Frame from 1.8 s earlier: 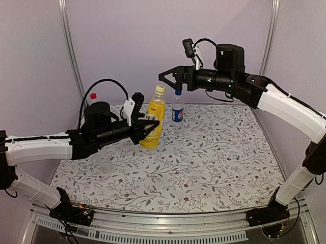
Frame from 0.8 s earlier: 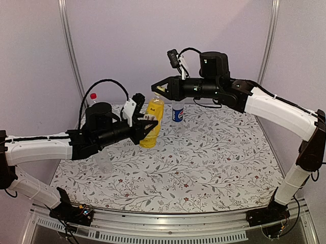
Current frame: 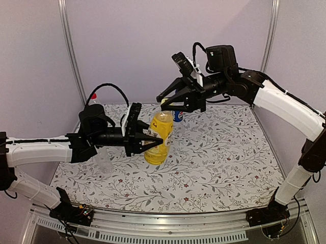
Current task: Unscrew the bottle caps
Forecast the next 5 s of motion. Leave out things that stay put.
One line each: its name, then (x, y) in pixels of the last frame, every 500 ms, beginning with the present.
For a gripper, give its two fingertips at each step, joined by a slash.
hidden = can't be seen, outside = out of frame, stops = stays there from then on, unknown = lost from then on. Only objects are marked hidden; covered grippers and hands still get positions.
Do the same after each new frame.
yellow juice bottle: (159, 135) (156, 128) (152, 121) (150, 117) (150, 116) (152, 120) (158, 130) (157, 127) (152, 117) stops
pale yellow bottle cap: (166, 103) (162, 97) (159, 91) (156, 88) (156, 87) (158, 90) (163, 97) (163, 95) (159, 86) stops
robot's left gripper: (162, 134)/(162, 141) (159, 124)/(161, 130) (152, 117)/(157, 121) (149, 115)/(154, 119) (148, 115)/(154, 119) (150, 116)/(156, 121) (160, 132)/(160, 140) (159, 125)/(160, 131) (152, 116)/(156, 121) (151, 117)/(155, 121) (149, 116)/(154, 120)
robot's right gripper: (162, 106)/(159, 100) (160, 107)/(158, 92) (157, 80)/(168, 75) (150, 85)/(159, 83) (151, 86)/(157, 85) (152, 88)/(155, 86) (164, 103)/(161, 98) (164, 102)/(162, 88) (161, 80)/(171, 74) (150, 83)/(160, 80) (151, 85)/(156, 84)

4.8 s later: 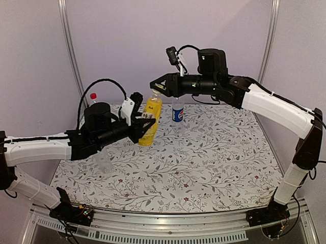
yellow juice bottle: (150, 117) (150, 117) (156, 127) (159, 135) (160, 137) (159, 133) (156, 124) (151, 118) (149, 117) stops
pale yellow bottle cap: (158, 88) (157, 87) (164, 95) (167, 103) (169, 104) (167, 100) (164, 94) (157, 88) stops
robot's left gripper: (150, 116)/(154, 120) (149, 116)/(154, 120) (158, 127)/(160, 133) (160, 135)/(160, 141) (161, 136)/(160, 142) (160, 132)/(160, 138) (156, 122)/(158, 127) (151, 117)/(154, 122) (149, 116)/(153, 120) stops
robot's right gripper: (151, 85)/(157, 84) (151, 85)/(155, 84) (160, 95)/(159, 90) (165, 104)/(162, 98) (167, 105)/(163, 100) (165, 106)/(161, 97) (162, 105)/(160, 92) (160, 76)/(169, 74) (152, 80)/(161, 81) (151, 84)/(156, 84) (151, 84)/(156, 84)

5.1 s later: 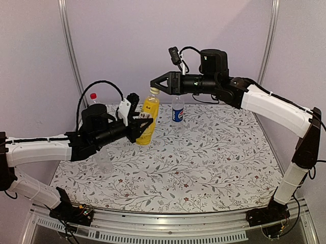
yellow juice bottle: (148, 116) (148, 116) (148, 116) (148, 116) (148, 116) (150, 118) (156, 124) (157, 129) (144, 110) (142, 108) (144, 111)
pale yellow bottle cap: (155, 88) (155, 88) (155, 88) (155, 88) (155, 88) (158, 89) (166, 89) (177, 92) (199, 137) (191, 162) (189, 165)
robot's left gripper: (147, 116)/(152, 120) (147, 116)/(152, 120) (147, 116)/(152, 120) (147, 116)/(152, 121) (147, 116)/(152, 121) (148, 116)/(153, 121) (160, 127)/(161, 133) (160, 128)/(160, 134) (144, 107)/(148, 112) (141, 106)/(146, 111) (143, 110)/(148, 115)
robot's right gripper: (151, 84)/(156, 84) (150, 84)/(155, 84) (150, 85)/(155, 85) (150, 87)/(154, 87) (151, 87)/(154, 87) (153, 86)/(156, 86) (162, 89)/(162, 87) (177, 88)/(178, 85) (195, 136)/(198, 134) (186, 162)/(190, 159) (184, 166)/(190, 162)

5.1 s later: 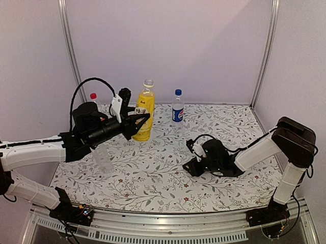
yellow juice bottle: (145, 112) (149, 117) (153, 123) (155, 124) (156, 125) (182, 129) (198, 131) (206, 131) (211, 132) stops
robot's left gripper: (143, 110)/(148, 115) (149, 116)/(153, 121) (154, 121)/(158, 128) (154, 121)/(159, 128) (155, 123)/(160, 130) (149, 116)/(163, 134) (148, 113)/(163, 131) (148, 113)/(162, 131) (147, 113)/(162, 130) (145, 105)/(162, 121) (144, 106)/(161, 120)
robot's right gripper: (184, 166)/(192, 161) (175, 122)/(189, 113) (162, 94)/(172, 86) (158, 107)/(162, 103) (158, 104)/(162, 101) (182, 105)/(186, 104) (215, 115)/(220, 114) (213, 115)/(218, 114) (208, 117)/(220, 114) (205, 117)/(222, 113) (202, 101)/(220, 96)

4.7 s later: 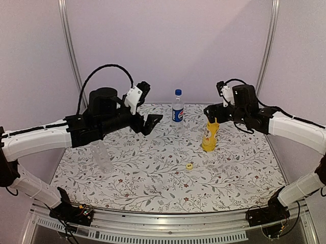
Pepsi bottle with blue cap: (178, 111) (178, 111) (178, 111) (178, 111) (178, 111) (177, 112) (175, 109) (167, 120) (161, 123) stops
robot's left gripper: (144, 102)/(162, 117) (145, 108)/(162, 122) (146, 109)/(162, 123) (146, 109)/(163, 123) (146, 110)/(163, 124) (146, 110)/(163, 125) (146, 113)/(162, 128) (156, 116)/(167, 133) (160, 119)/(167, 133) (162, 123)/(166, 132) (162, 122)/(166, 129)
robot's right gripper: (205, 111)/(222, 107) (194, 90)/(212, 86) (176, 91)/(191, 86) (173, 100)/(184, 96) (173, 92)/(181, 89) (174, 92)/(179, 90) (179, 78)/(183, 76) (169, 94)/(171, 91) (164, 96)/(166, 93) (164, 96)/(165, 93) (163, 96)/(167, 90)

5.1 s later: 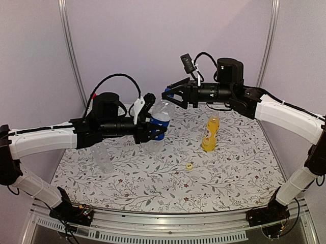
robot's right gripper: (163, 96)/(167, 89) (163, 90)/(172, 84) (165, 82)/(176, 79) (165, 76)/(175, 75) (158, 85)/(164, 84) (158, 92)/(163, 91) (161, 85)/(166, 83) (161, 86)/(166, 84) (161, 86)/(165, 85) (162, 88)/(166, 87) (162, 91)/(164, 90)

